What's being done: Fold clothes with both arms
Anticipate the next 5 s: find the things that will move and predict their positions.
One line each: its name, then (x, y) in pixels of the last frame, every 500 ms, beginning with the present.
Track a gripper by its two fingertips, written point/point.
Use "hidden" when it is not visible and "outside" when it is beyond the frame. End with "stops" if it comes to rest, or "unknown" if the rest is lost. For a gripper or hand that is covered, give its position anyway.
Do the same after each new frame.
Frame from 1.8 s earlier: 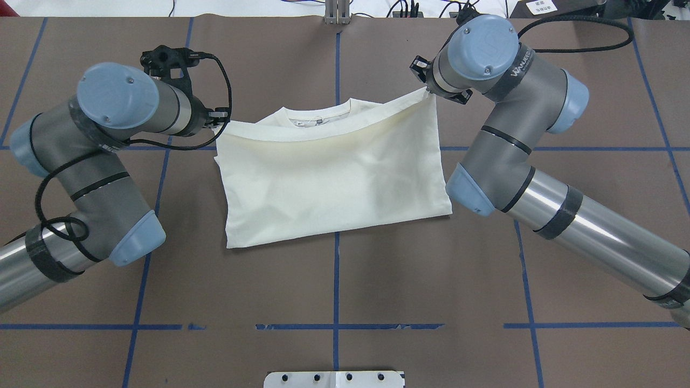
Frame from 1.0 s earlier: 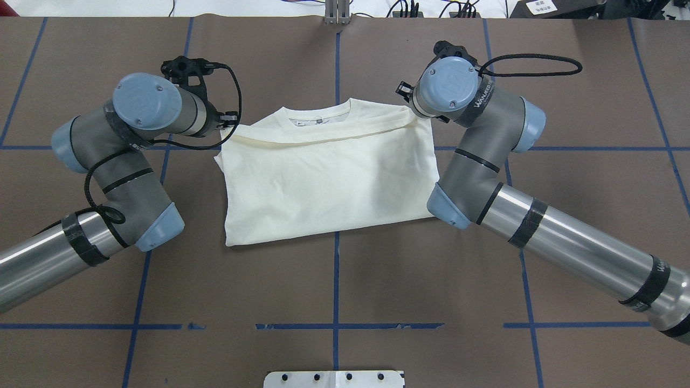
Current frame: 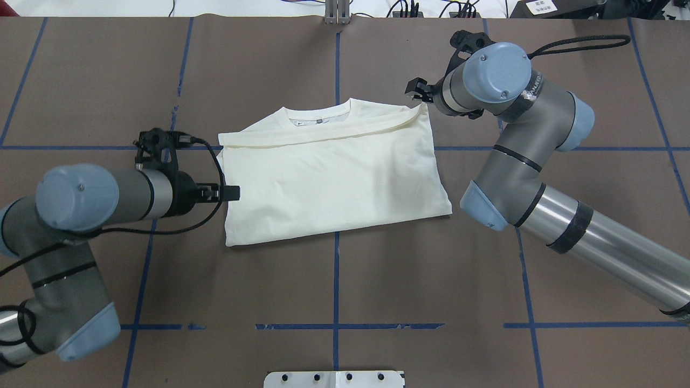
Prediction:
cream T-shirt: (333, 174) (333, 174) (333, 174) (333, 173) (330, 170) (310, 152) (301, 143) (295, 134) stops
robot's left gripper: (201, 189)/(239, 190) (218, 226)/(237, 226) (226, 235)/(243, 235) (234, 236)/(235, 236) (209, 199)/(210, 199) (194, 123)/(195, 123) (207, 68)/(208, 68) (196, 56)/(216, 60) (178, 67)/(213, 74) (179, 72)/(214, 79) (180, 73)/(214, 80)
robot's right gripper: (416, 98)/(452, 111) (417, 98)/(454, 111) (418, 99)/(454, 112) (418, 99)/(455, 112) (419, 99)/(455, 112) (420, 97)/(456, 110) (420, 96)/(456, 109) (405, 95)/(441, 109) (373, 101)/(404, 116) (360, 127)/(387, 137) (363, 140)/(383, 146)

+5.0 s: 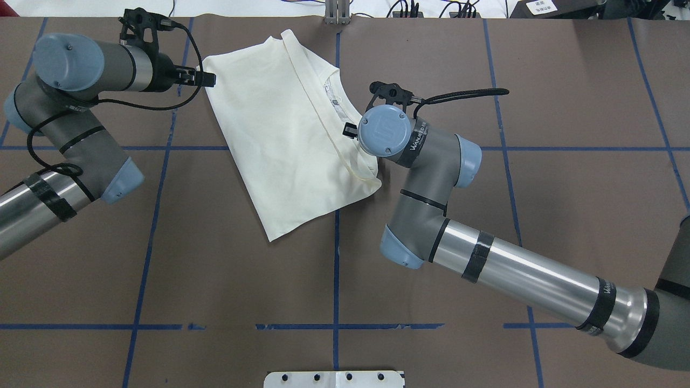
cream T-shirt: (291, 131) (291, 131) (291, 131) (293, 132) (304, 140) (340, 171) (345, 179) stops
robot's left gripper: (180, 73)/(214, 80) (180, 74)/(215, 81) (179, 75)/(214, 82) (179, 76)/(214, 83) (181, 77)/(216, 84) (187, 82)/(222, 89) (192, 89)/(225, 96) (156, 117)/(191, 125) (145, 112)/(182, 120) (134, 118)/(171, 129) (135, 118)/(172, 129)
robot's right gripper: (363, 140)/(383, 146) (365, 144)/(381, 149) (364, 144)/(376, 148) (366, 144)/(366, 144) (382, 156)/(383, 156) (409, 214)/(410, 214) (395, 222)/(419, 224) (376, 213)/(420, 214) (369, 213)/(414, 210) (379, 253)/(417, 233) (384, 275)/(410, 257)

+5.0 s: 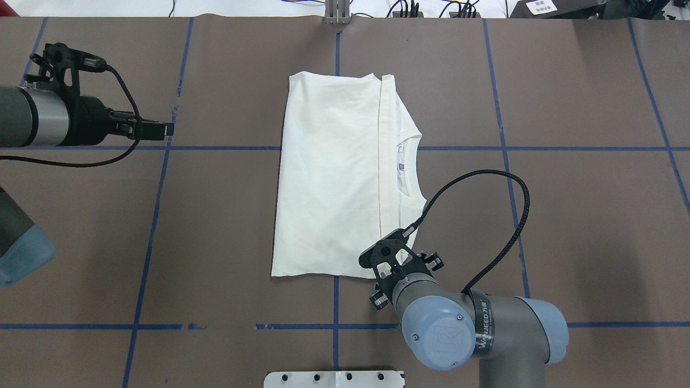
cream T-shirt: (345, 179) (345, 179) (345, 179) (349, 180) (353, 181) (356, 184) stops
robot's left gripper: (135, 118)/(172, 129) (136, 118)/(173, 129) (136, 118)/(173, 129) (137, 118)/(174, 129) (138, 119)/(175, 130) (138, 119)/(175, 130) (154, 135)/(190, 137) (215, 201)/(249, 193) (263, 267)/(294, 256) (285, 279)/(306, 269) (283, 279)/(304, 270)
robot's right gripper: (385, 275)/(410, 258) (390, 273)/(402, 264) (393, 273)/(395, 271) (406, 265)/(407, 265) (426, 279)/(427, 278) (406, 279)/(428, 277) (377, 243)/(418, 244) (408, 218)/(441, 231) (424, 211)/(455, 226) stops

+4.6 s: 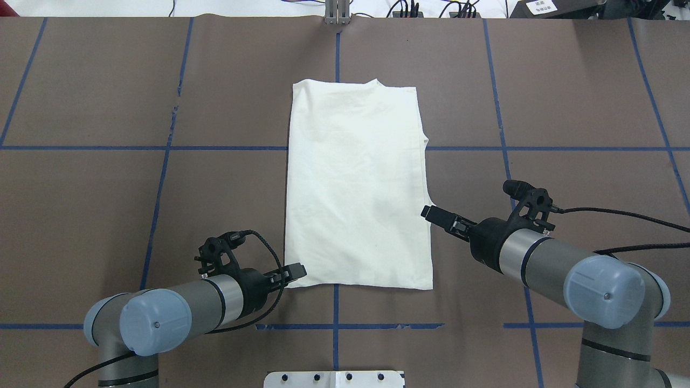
robot's left gripper: (286, 279)/(306, 269) (282, 280)/(303, 271) (282, 281)/(303, 272) (286, 281)/(305, 273) (287, 281)/(305, 273) (291, 279)/(300, 275) (297, 277)/(298, 276) stops
robot's right gripper: (424, 211)/(456, 226) (424, 210)/(456, 226) (425, 210)/(456, 226) (425, 210)/(456, 226) (425, 210)/(456, 227) (425, 211)/(456, 227) (425, 213)/(453, 234) (405, 229)/(430, 253) (396, 252)/(422, 276) (400, 260)/(425, 284) (398, 261)/(422, 285)

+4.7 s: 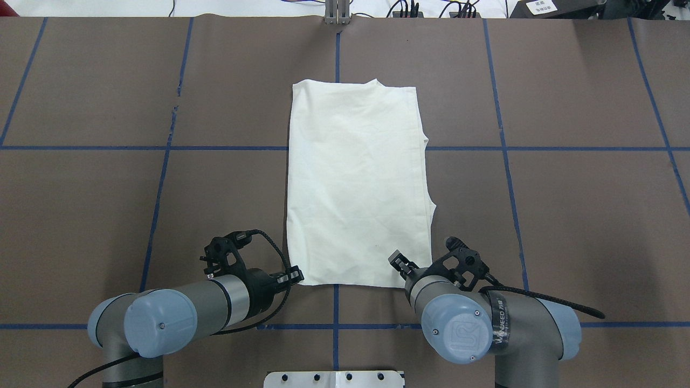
cream T-shirt: (358, 185) (358, 185) (359, 185) (359, 184) (354, 202) (349, 221) (346, 227) (344, 214) (345, 204) (346, 199) (347, 196)
robot's left gripper: (301, 275)/(302, 274) (301, 273)/(302, 273) (301, 274)/(302, 273) (301, 274)/(302, 274) (300, 274)/(301, 273) (283, 282)/(285, 281) (273, 276)/(275, 276) (281, 224)/(283, 224) (278, 178)/(279, 177) (286, 158)/(287, 158) (282, 154)/(284, 154)
robot's right gripper: (400, 261)/(425, 285) (396, 260)/(419, 283) (394, 254)/(411, 272) (399, 257)/(405, 264) (400, 254)/(400, 254) (399, 268)/(399, 268) (399, 272)/(399, 272) (396, 228)/(397, 229) (388, 197)/(389, 198) (384, 176)/(384, 176) (382, 167)/(382, 167)

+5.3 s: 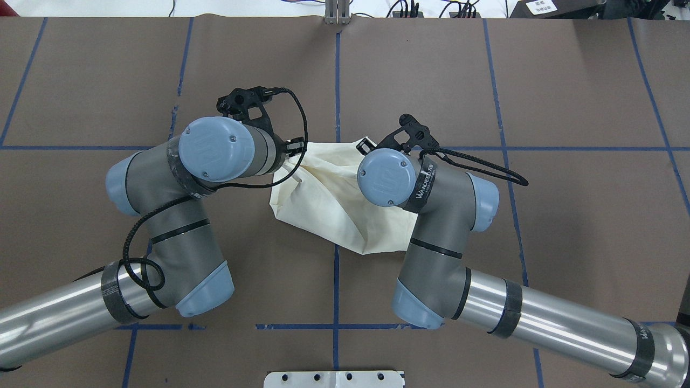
robot's left gripper: (284, 154)/(286, 154) (284, 155)/(285, 154) (281, 156)/(290, 154) (263, 150)/(302, 146) (257, 148)/(299, 145) (256, 148)/(298, 145) (256, 148)/(297, 145) (257, 150)/(299, 146) (269, 162)/(308, 160) (282, 166)/(319, 165) (291, 168)/(326, 168)
robot's right gripper: (382, 162)/(382, 163) (380, 156)/(381, 157) (380, 149)/(385, 154) (360, 147)/(393, 166) (352, 192)/(390, 202) (355, 191)/(393, 195) (357, 172)/(394, 175) (368, 113)/(404, 120) (378, 66)/(416, 79) stops

